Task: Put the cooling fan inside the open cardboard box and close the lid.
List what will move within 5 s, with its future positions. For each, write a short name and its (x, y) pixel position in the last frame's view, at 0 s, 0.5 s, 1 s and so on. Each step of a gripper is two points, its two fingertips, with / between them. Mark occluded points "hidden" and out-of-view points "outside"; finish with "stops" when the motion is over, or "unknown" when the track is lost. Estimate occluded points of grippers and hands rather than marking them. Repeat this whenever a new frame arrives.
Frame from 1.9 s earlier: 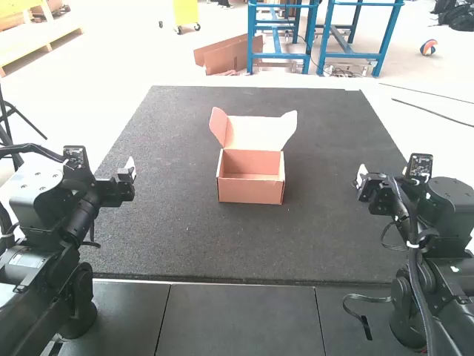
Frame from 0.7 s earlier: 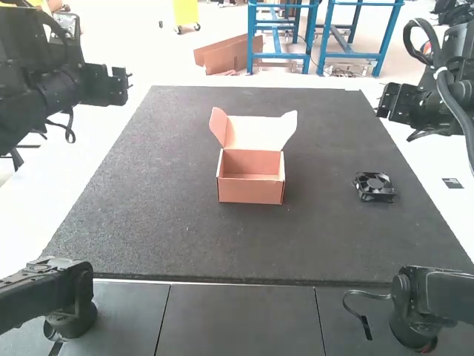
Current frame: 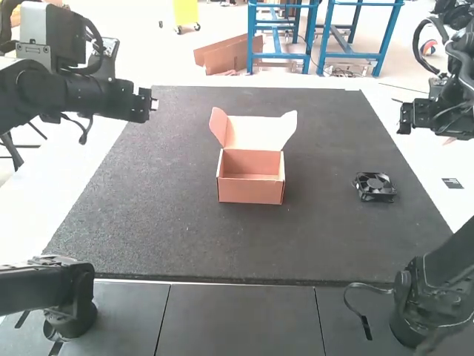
black cooling fan: (375, 187) (375, 187) (375, 187) (375, 187) (375, 187) (376, 188) (381, 190) (385, 136) (327, 134) (269, 132) (248, 146)
robot's left gripper: (115, 101)/(155, 105) (111, 100)/(153, 103) (105, 98)/(147, 100) (107, 99)/(148, 102) (107, 99)/(148, 102) (107, 101)/(148, 103) (107, 102)/(148, 105) (109, 111)/(150, 114) (110, 115)/(150, 119) (100, 113)/(142, 116) (98, 114)/(141, 117)
robot's right gripper: (401, 138)/(441, 140) (395, 158)/(431, 156) (398, 175)/(432, 176) (388, 179)/(419, 184) (391, 184)/(423, 187) (393, 191)/(416, 194) (398, 191)/(398, 191) (407, 139)/(407, 139) (317, 112)/(317, 112) (279, 129)/(279, 129) (262, 149)/(262, 149)

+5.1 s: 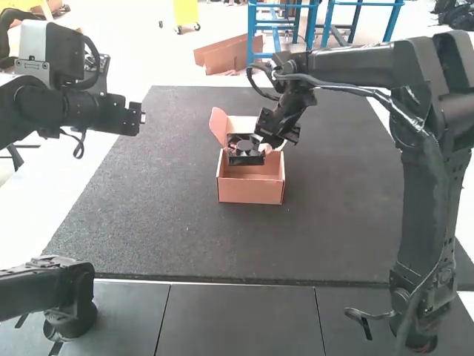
black cooling fan: (245, 149) (248, 161) (250, 172) (251, 177) stops
robot's left gripper: (98, 115)/(141, 118) (98, 115)/(141, 118) (105, 108)/(146, 111) (130, 110)/(166, 112) (147, 101)/(180, 104) (161, 113)/(191, 115) (173, 104)/(203, 104) (191, 109)/(220, 110) (190, 110)/(220, 111) stops
robot's right gripper: (263, 151)/(263, 151) (267, 163)/(267, 163) (243, 133)/(269, 143) (286, 98)/(315, 101) (280, 99)/(307, 102) (288, 101)/(315, 106) (281, 105)/(307, 112) (281, 107)/(303, 113) (285, 111)/(297, 114) (288, 110)/(293, 111) (289, 114)/(289, 114)

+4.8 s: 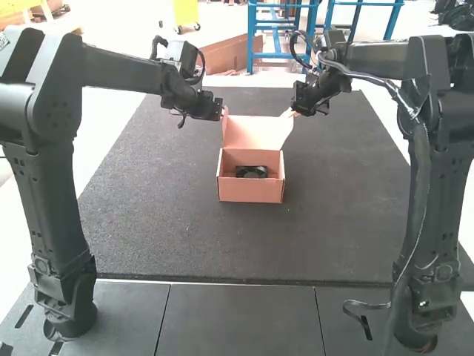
robot's left gripper: (190, 113)/(219, 114) (190, 114)/(219, 114) (190, 119)/(220, 119) (193, 122)/(223, 123) (192, 127)/(222, 128) (190, 130)/(221, 131) (188, 139)/(218, 140) (181, 148)/(213, 151) (174, 100)/(208, 102) (209, 97)/(241, 101) (218, 113)/(248, 119)
robot's right gripper: (290, 114)/(290, 114) (286, 115)/(286, 115) (285, 118)/(285, 118) (282, 123)/(282, 123) (281, 134)/(281, 134) (280, 145)/(280, 145) (282, 161)/(282, 161) (278, 167)/(288, 167) (275, 137)/(305, 140) (317, 123)/(350, 122) (323, 112)/(357, 111)

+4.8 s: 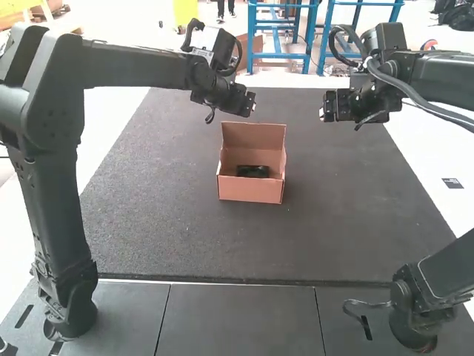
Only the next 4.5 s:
cardboard box with hinged lid: (252, 162) (251, 169) (251, 175) stops
robot's left gripper: (217, 102)/(249, 107) (214, 128)/(244, 135) (215, 148)/(244, 156) (217, 148)/(247, 155) (202, 70)/(237, 75) (152, 53)/(195, 64) (117, 107)/(160, 117) (114, 144)/(156, 152) (90, 160)/(132, 159) (92, 163)/(134, 163)
robot's right gripper: (324, 117)/(358, 115) (320, 115)/(353, 114) (314, 118)/(346, 119) (314, 119)/(346, 121) (317, 75)/(350, 78) (329, 92)/(364, 95) (365, 110)/(408, 112) (356, 151)/(396, 150) (357, 161)/(396, 161) (366, 167)/(407, 169)

